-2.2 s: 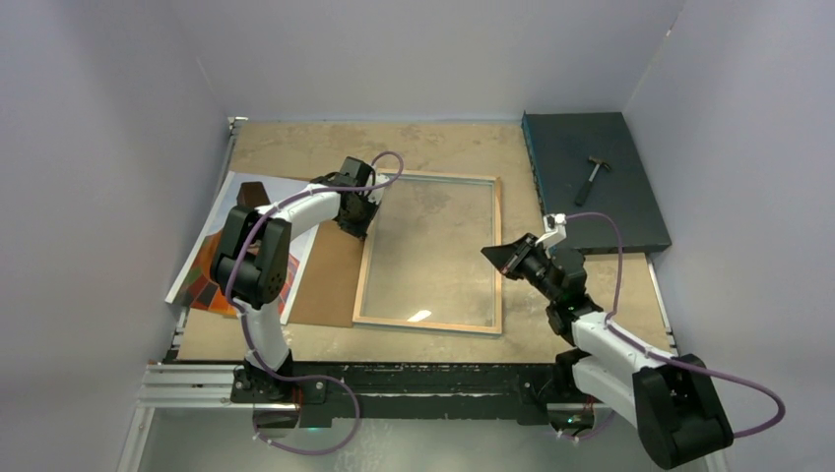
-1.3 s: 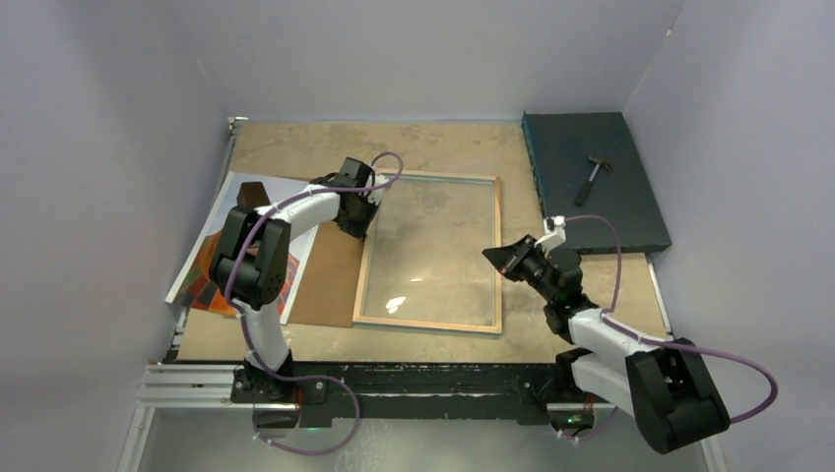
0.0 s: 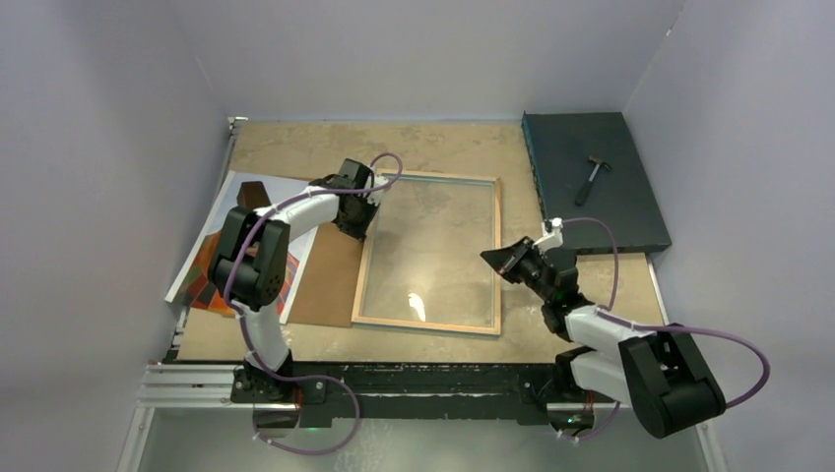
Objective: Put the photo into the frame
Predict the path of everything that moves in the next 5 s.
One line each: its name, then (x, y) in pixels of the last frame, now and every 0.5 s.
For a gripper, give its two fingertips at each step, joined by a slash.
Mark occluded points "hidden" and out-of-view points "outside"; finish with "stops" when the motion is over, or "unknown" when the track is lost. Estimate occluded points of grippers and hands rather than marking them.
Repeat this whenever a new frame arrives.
robot's right gripper: (481, 253)/(481, 253) (478, 243)/(478, 243) (478, 240)/(478, 240) (468, 236)/(468, 236) (469, 236)/(469, 236) (470, 236)/(470, 236) (480, 246)/(481, 246) (479, 253)/(483, 255) (465, 255)/(492, 268) (461, 261)/(496, 270) (464, 260)/(500, 266)

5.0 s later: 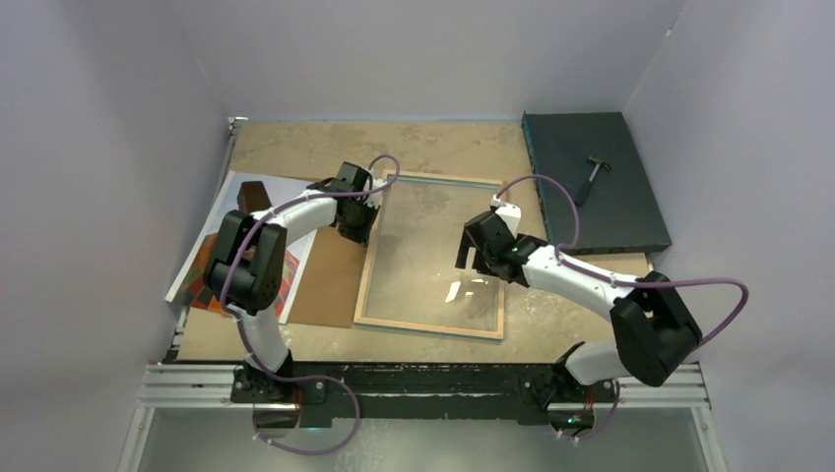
robot's right gripper: (464, 260)/(500, 266) (463, 258)/(499, 265) (466, 271)/(500, 278) (467, 272)/(496, 278) (469, 273)/(495, 278) (470, 277)/(489, 279) (479, 295)/(495, 297) (479, 298)/(494, 300) (475, 299)/(487, 301) stops

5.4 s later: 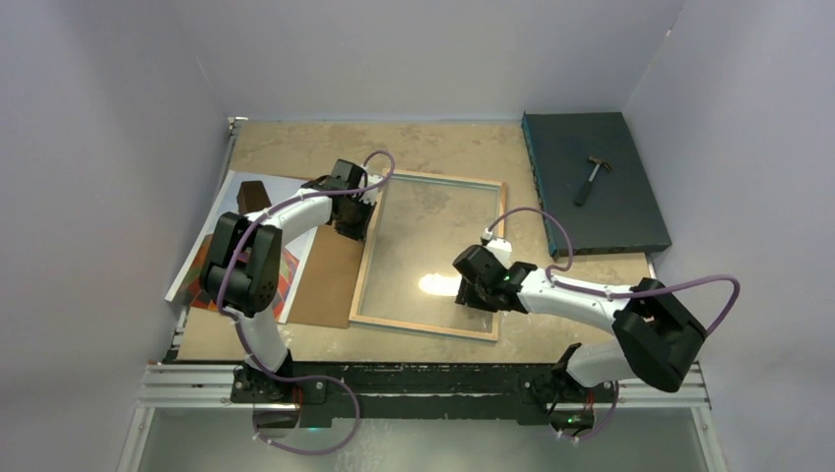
robot's left gripper: (364, 240)/(365, 240) (361, 224)/(362, 225) (357, 224)/(359, 225) (360, 232)/(361, 232) (362, 232)/(363, 233) (363, 232)/(364, 233) (362, 232)/(364, 233) (362, 232)/(364, 233) (363, 232)/(364, 232) (364, 233)/(365, 233) (375, 237)/(376, 237)
robot's right gripper: (462, 297)/(479, 301) (467, 240)/(492, 247) (476, 231)/(499, 237) (474, 235)/(495, 239) (473, 235)/(493, 240) (472, 233)/(492, 238) (481, 215)/(502, 221) (478, 207)/(498, 213) (478, 204)/(497, 210) (478, 196)/(497, 203) (468, 188)/(491, 196)

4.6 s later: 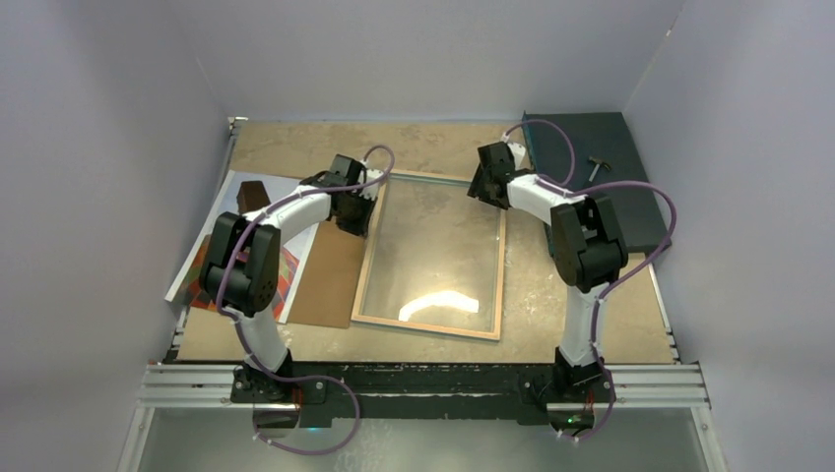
wooden picture frame: (434, 253) (434, 253) (435, 253) (439, 252) (455, 249) stops
clear glazing sheet: (434, 253) (434, 253) (435, 253) (439, 252) (455, 249) stops
robot's left gripper: (366, 235)/(368, 235) (361, 212)/(362, 212) (225, 198)/(232, 200) (238, 241)/(241, 242) (279, 252)/(281, 252) (237, 203)/(249, 208) (238, 237)/(245, 240) (267, 245)/(270, 247) (224, 192)/(238, 198) (200, 203)/(210, 208) (191, 226)/(194, 228)
robot's right gripper: (478, 194)/(498, 201) (434, 184)/(461, 190) (317, 236)/(346, 232) (338, 264)/(366, 260) (353, 260)/(381, 258) (348, 258)/(375, 256) (343, 260)/(370, 260) (342, 257)/(368, 258) (343, 256)/(368, 257) (350, 261)/(374, 262) (350, 260)/(375, 261)

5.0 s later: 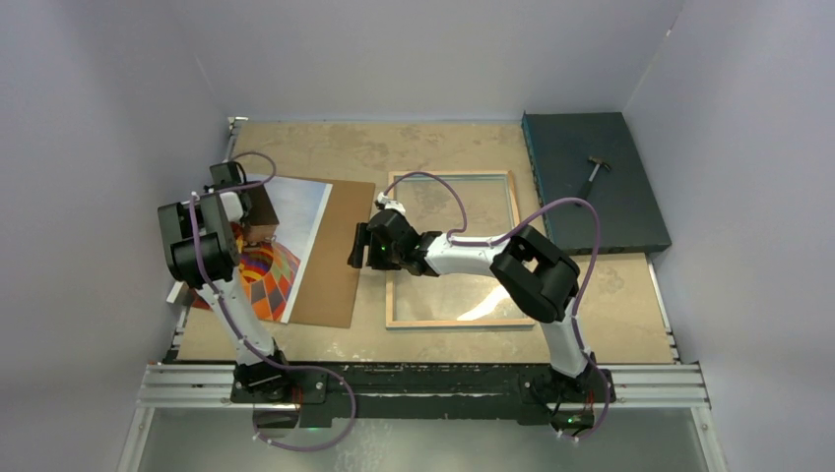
brown backing board: (303, 250) (303, 250) (303, 250) (286, 248) stops
robot's left gripper: (191, 227)/(195, 228) (206, 236)/(208, 237) (214, 251)/(216, 251) (222, 250)/(224, 250) (177, 223)/(181, 224) (186, 239)/(188, 239) (197, 251)/(199, 251) (204, 255)/(205, 255) (206, 257)/(208, 257) (218, 260)/(219, 260) (218, 260)/(220, 260)
robot's right gripper: (350, 260)/(375, 261) (349, 258)/(375, 259) (338, 259)/(365, 259) (318, 261)/(345, 261) (319, 262)/(346, 262) (321, 262)/(348, 262) (300, 251)/(325, 254) (289, 253)/(312, 260) (294, 253)/(317, 262) (289, 251)/(311, 261) (286, 244)/(309, 253)

